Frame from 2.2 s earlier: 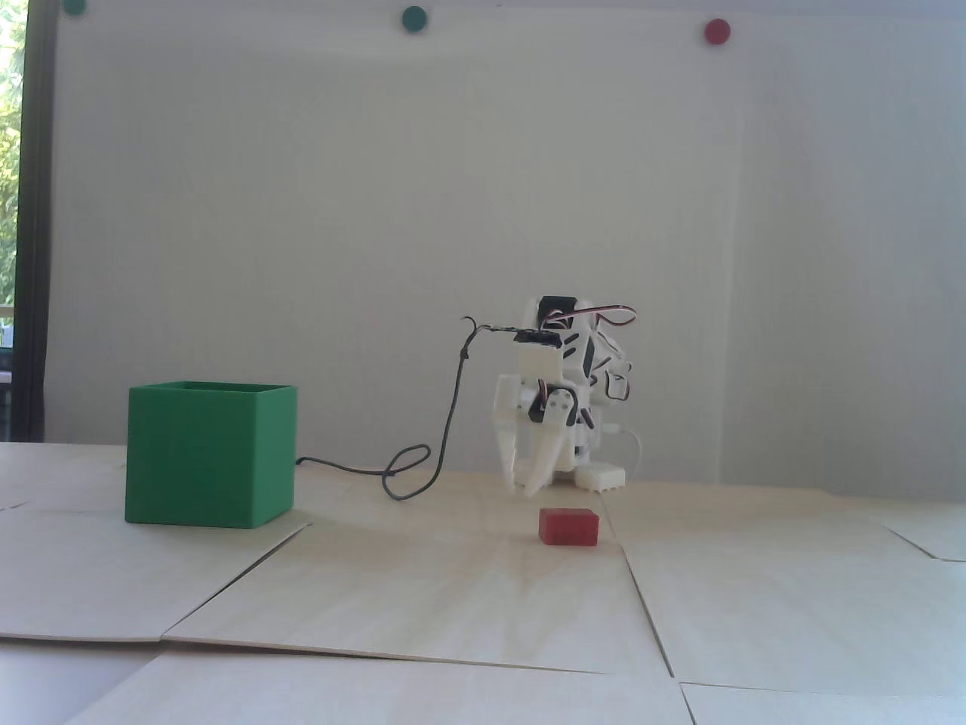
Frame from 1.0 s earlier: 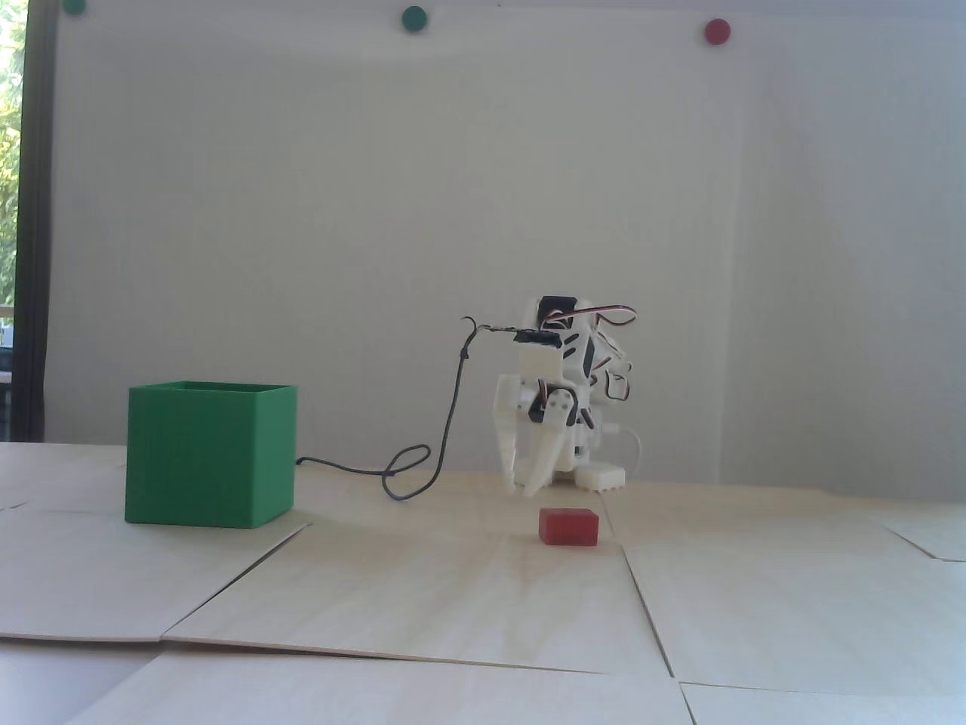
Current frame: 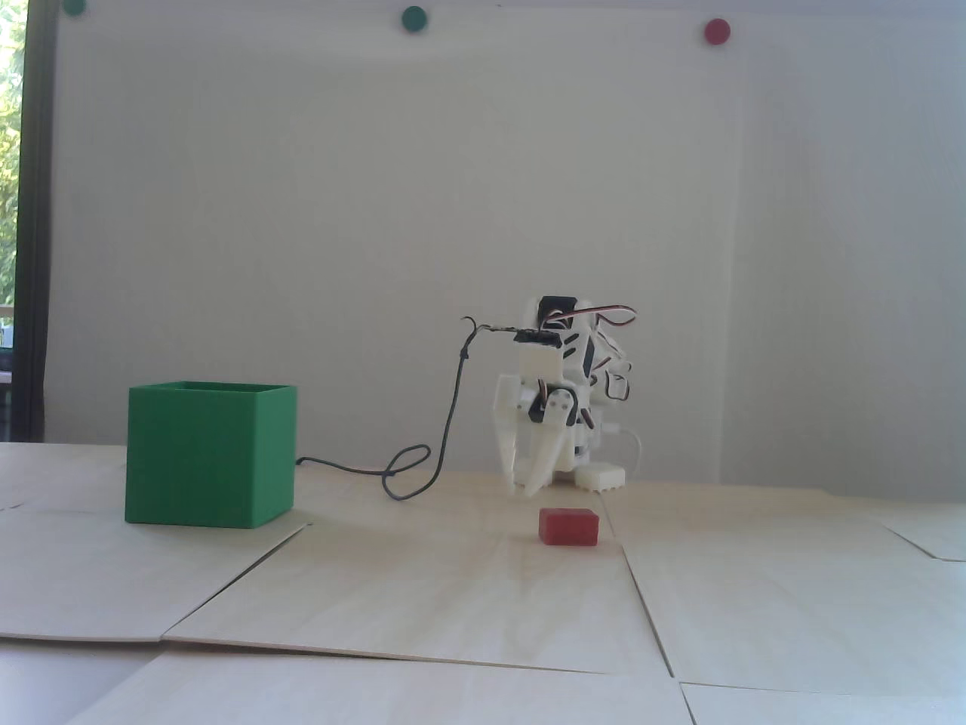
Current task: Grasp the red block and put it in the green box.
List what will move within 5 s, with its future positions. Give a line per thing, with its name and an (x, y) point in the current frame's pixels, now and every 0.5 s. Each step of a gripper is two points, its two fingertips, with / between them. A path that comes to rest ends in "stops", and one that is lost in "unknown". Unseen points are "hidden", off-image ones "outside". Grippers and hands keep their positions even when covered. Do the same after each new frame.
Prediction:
gripper: (518, 486)/(518, 486) (518, 486)/(518, 486) (608, 466)/(609, 466) (645, 409)/(656, 407) (618, 453)/(632, 453) (568, 488)/(581, 489) (575, 507)/(611, 511) (621, 508)/(658, 512) (598, 493)/(636, 498) (547, 489)/(579, 496) (528, 490)/(559, 498)

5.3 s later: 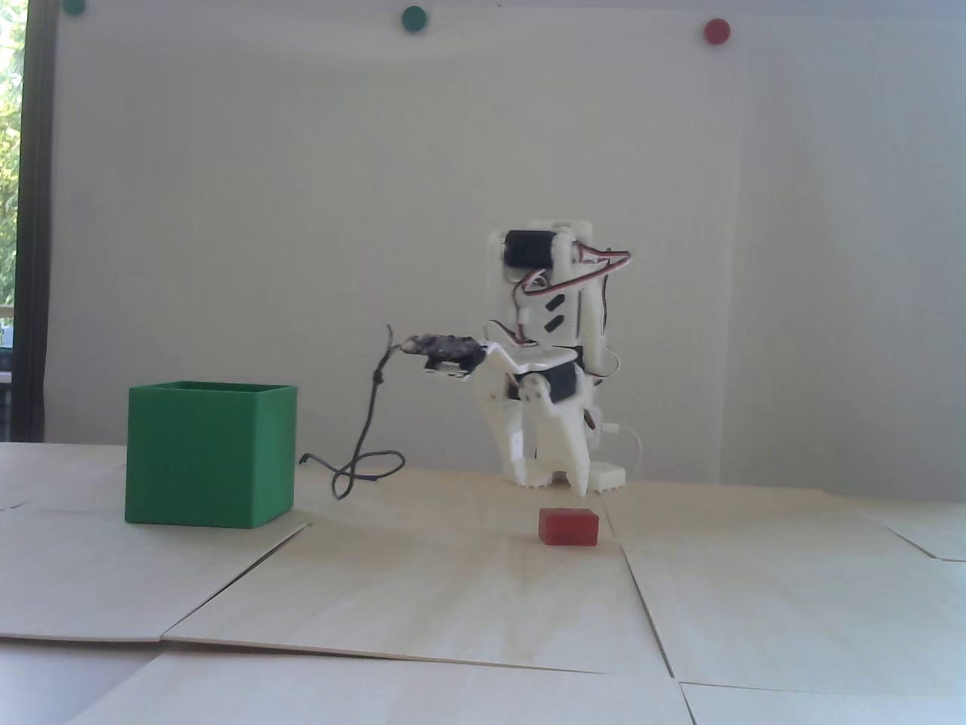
red block: (569, 527) (569, 527) (569, 527) (570, 527) (560, 505) (531, 455) (409, 334) (423, 267) (365, 240) (254, 205) (235, 215)
gripper: (520, 494)/(552, 502) (492, 501)/(543, 508) (536, 544)/(594, 552) (537, 544)/(549, 546) (536, 544)/(549, 546) (510, 467)/(522, 468) (376, 326)/(384, 323) (388, 266)/(394, 263) (342, 199)/(348, 194) (194, 176)/(196, 171) (222, 168)/(227, 163)

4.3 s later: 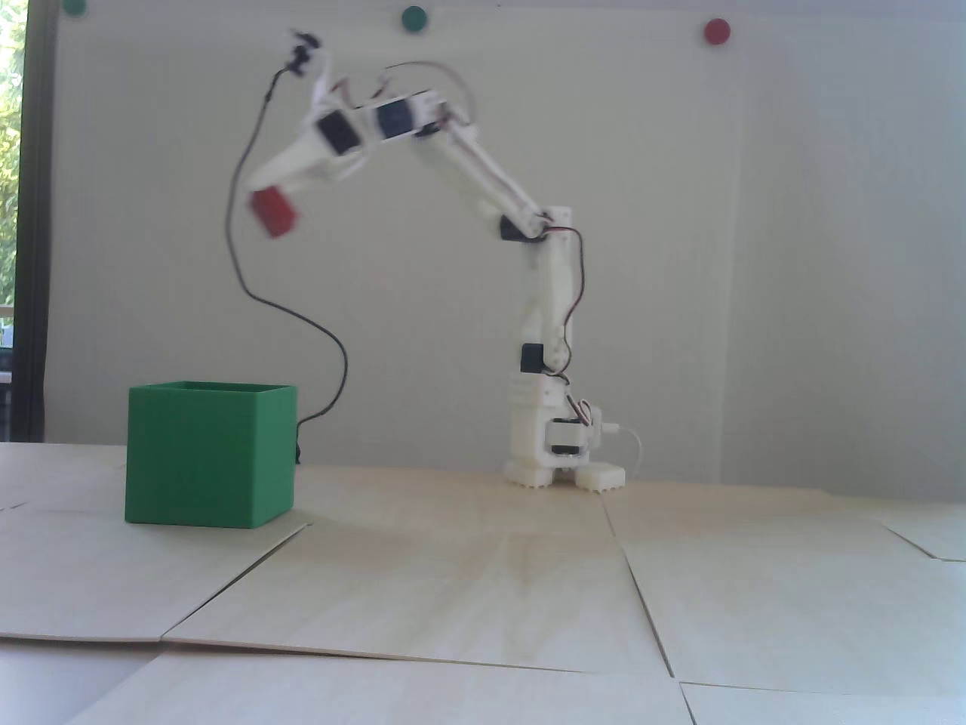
red block: (273, 210) (225, 196) (250, 243) (276, 290) (275, 291) (269, 280) (262, 269) (251, 247) hidden hidden hidden
gripper: (238, 181)/(240, 176) (205, 159)/(209, 153) (226, 247)/(230, 243) (251, 268)/(255, 263) (233, 267)/(236, 263) (230, 258)/(233, 254) (237, 232)/(242, 228) (222, 210)/(227, 205) (218, 194)/(228, 182) (225, 194)/(225, 193) (439, 293)/(439, 292)

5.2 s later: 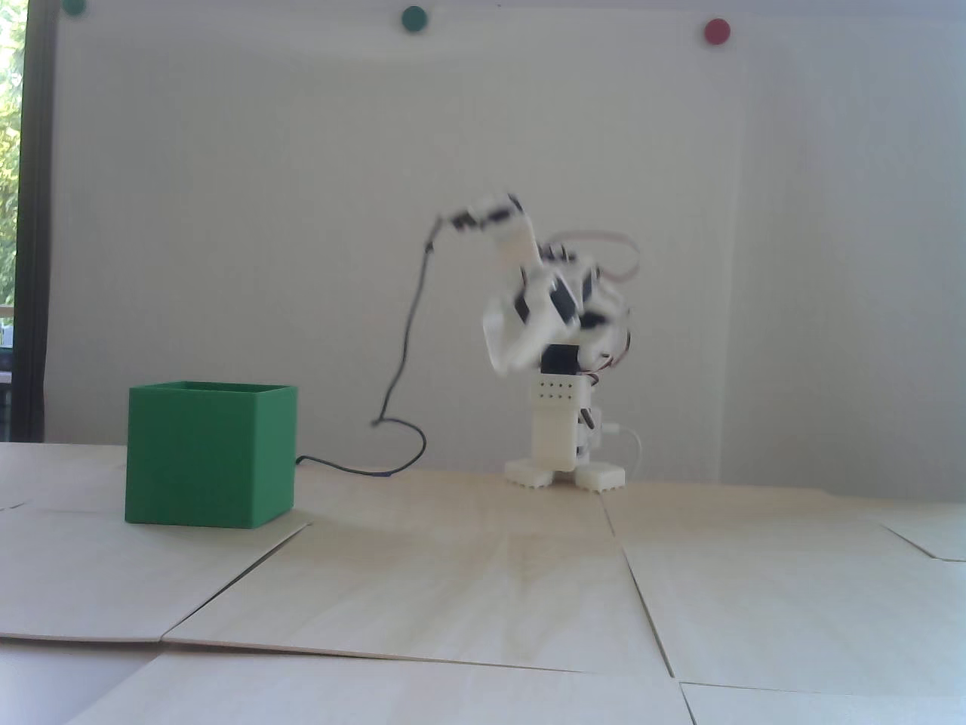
gripper: (502, 353)/(503, 353) (549, 471)/(550, 471) (550, 488)/(550, 488) stops

